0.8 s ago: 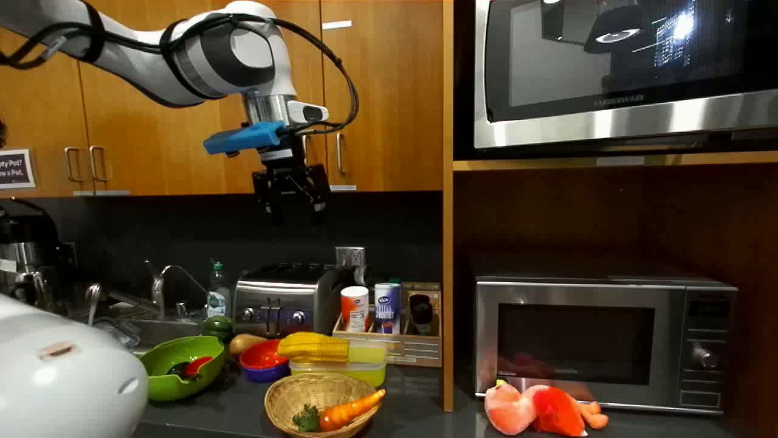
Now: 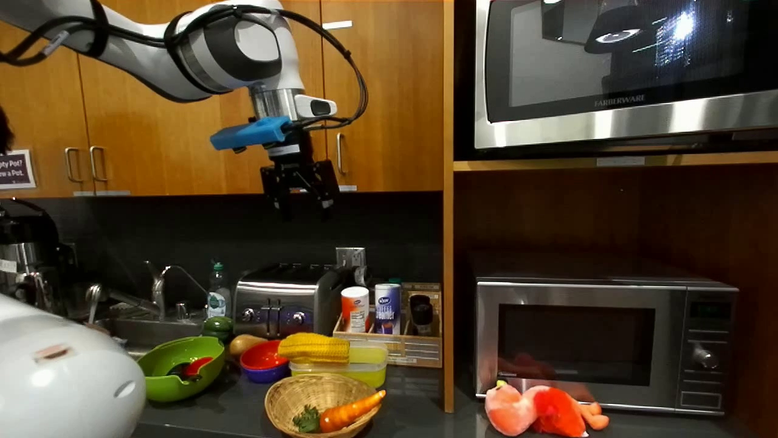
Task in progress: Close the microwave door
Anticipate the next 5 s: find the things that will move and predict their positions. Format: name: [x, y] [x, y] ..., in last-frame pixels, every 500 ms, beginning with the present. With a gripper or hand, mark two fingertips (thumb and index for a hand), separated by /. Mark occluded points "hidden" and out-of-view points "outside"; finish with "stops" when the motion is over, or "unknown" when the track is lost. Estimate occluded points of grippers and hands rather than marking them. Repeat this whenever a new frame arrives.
steel-framed black glass microwave door: [635, 63] [635, 63] [635, 63] [635, 63] [635, 63] [635, 63] [634, 64] [628, 66] [622, 68] stops
black robot gripper: [287, 220]/[327, 219] [345, 158]/[387, 159] [404, 96]/[447, 97] [466, 65]/[513, 69] [519, 35]/[566, 40] [543, 13]/[585, 21] [551, 22]/[588, 32] [552, 29]/[588, 38] [553, 36]/[587, 44] [569, 32]/[602, 41] [602, 26]/[638, 37]
human hand: outside outside [109, 336]/[107, 350] [98, 315]/[100, 327] [90, 301]/[95, 309] outside outside outside outside outside outside

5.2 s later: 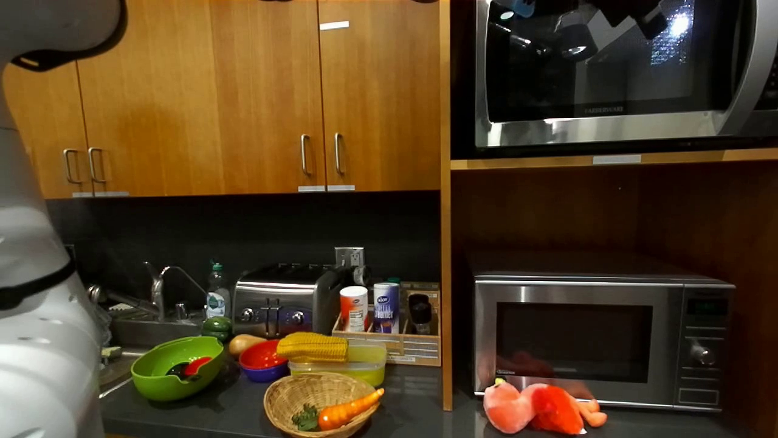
black robot gripper: [616, 24]/[654, 36] [590, 34]/[625, 45] [566, 42]/[599, 51] [565, 34]/[600, 40] [559, 42]/[596, 47] [541, 72]/[581, 77] [498, 106]/[538, 113] [428, 159]/[470, 165] [370, 201]/[417, 205] [338, 216]/[387, 222] [305, 231]/[356, 238]
human hand: outside outside [113, 333]/[123, 342] outside outside [118, 339]/[128, 345] [119, 341]/[124, 352] [120, 338]/[123, 350] outside outside [165, 302]/[173, 313]

